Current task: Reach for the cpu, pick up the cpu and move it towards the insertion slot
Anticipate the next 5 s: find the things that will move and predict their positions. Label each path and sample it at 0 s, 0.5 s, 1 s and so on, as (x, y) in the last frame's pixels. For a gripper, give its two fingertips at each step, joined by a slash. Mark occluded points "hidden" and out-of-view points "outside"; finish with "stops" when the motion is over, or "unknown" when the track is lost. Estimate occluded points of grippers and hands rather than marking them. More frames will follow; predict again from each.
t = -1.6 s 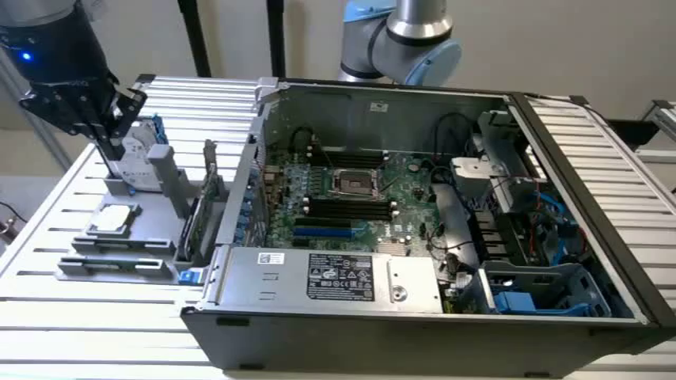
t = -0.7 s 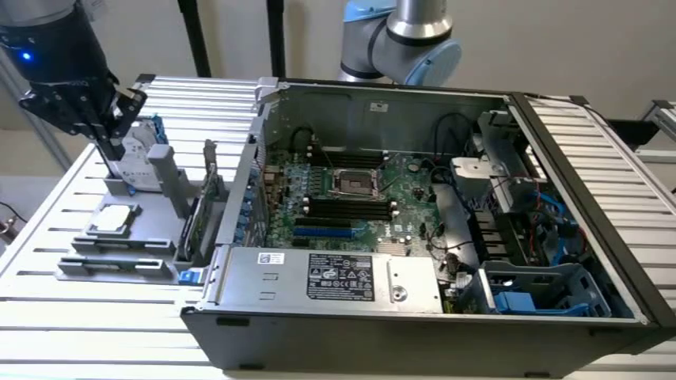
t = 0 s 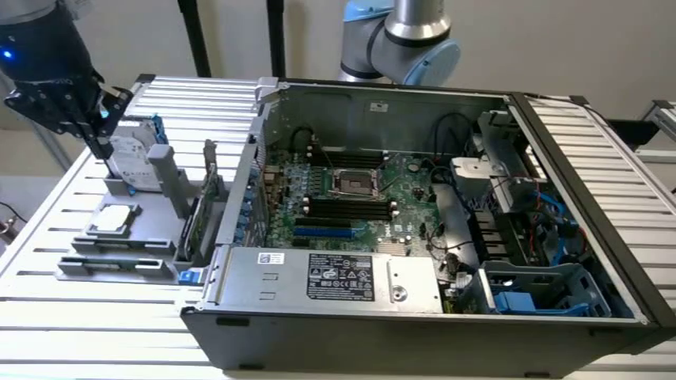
black two-finger gripper: (100, 157)/(107, 157) (84, 154)/(91, 154) (74, 152)/(81, 152) (70, 150)/(81, 150) (67, 149)/(81, 149) (60, 149)/(86, 149) (53, 149)/(94, 151) (51, 152)/(97, 154) (53, 156)/(100, 158) (57, 161)/(103, 163) (60, 166)/(106, 168)

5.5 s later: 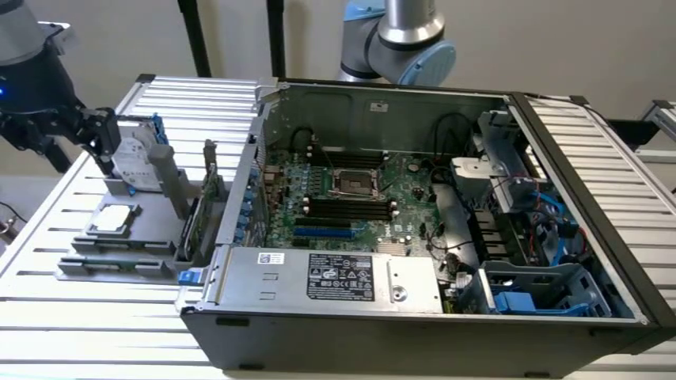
black two-finger gripper: (63, 171)/(109, 173) (65, 175)/(110, 177) (68, 179)/(111, 182) (70, 184)/(113, 186) (73, 188)/(116, 190) (76, 192)/(118, 194) (79, 196)/(120, 198) (82, 200)/(122, 202) (84, 204)/(125, 206) (87, 208)/(127, 210) (89, 211)/(129, 213)

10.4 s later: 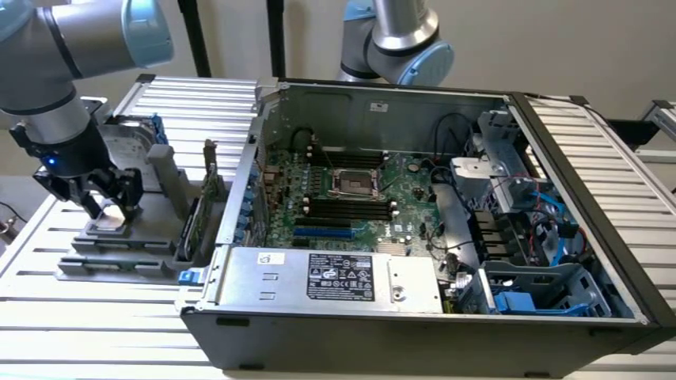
square silver CPU: (111, 217) (111, 217) (110, 217) (109, 215) (107, 211) (103, 204) (98, 195) (93, 186) (88, 176) (89, 164) (94, 151)
black two-finger gripper: (95, 217)/(130, 220) (97, 217)/(129, 220) (98, 217)/(129, 219) (96, 215)/(128, 218) (93, 211)/(126, 213) (88, 204)/(122, 206) (83, 194)/(117, 197) (77, 185)/(113, 188) (73, 174)/(109, 178) (72, 164)/(110, 167) (78, 151)/(116, 154)

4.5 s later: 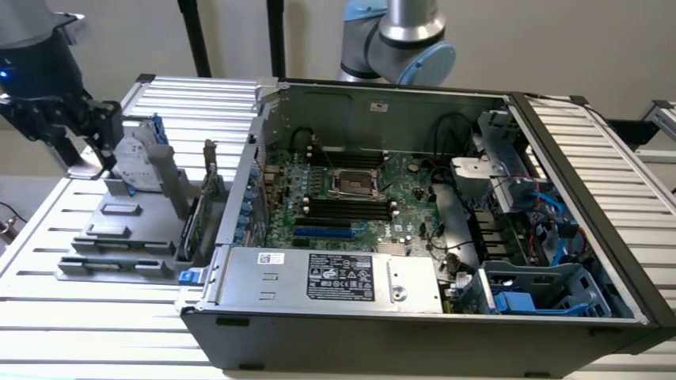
square silver CPU: (89, 164) (94, 151) (102, 139) (114, 128) (129, 121) (146, 117) (165, 114) (183, 111) (202, 110) (221, 110) (240, 110)
black two-finger gripper: (72, 164)/(110, 167) (78, 151)/(116, 154) (85, 138)/(124, 141) (97, 127)/(137, 130) (112, 119)/(152, 122) (129, 115)/(169, 118) (147, 113)/(187, 116) (165, 110)/(206, 114) (183, 109)/(224, 113) (203, 109)/(243, 113) (221, 109)/(262, 113)

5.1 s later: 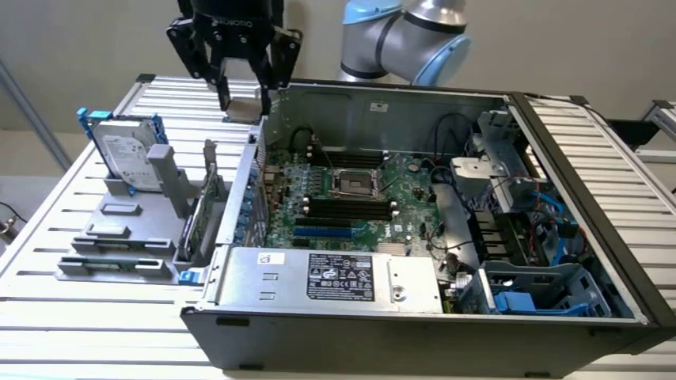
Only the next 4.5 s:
square silver CPU: (244, 110) (264, 111) (283, 112) (303, 114) (322, 115) (332, 116) (341, 118) (349, 116) (355, 114) (359, 111)
black two-finger gripper: (225, 109)/(266, 113) (244, 111)/(285, 115) (264, 112)/(304, 116) (283, 114)/(323, 118) (302, 116)/(342, 119) (313, 118)/(351, 121) (323, 119)/(360, 123) (331, 117)/(367, 122) (337, 115)/(372, 119) (341, 113)/(376, 116)

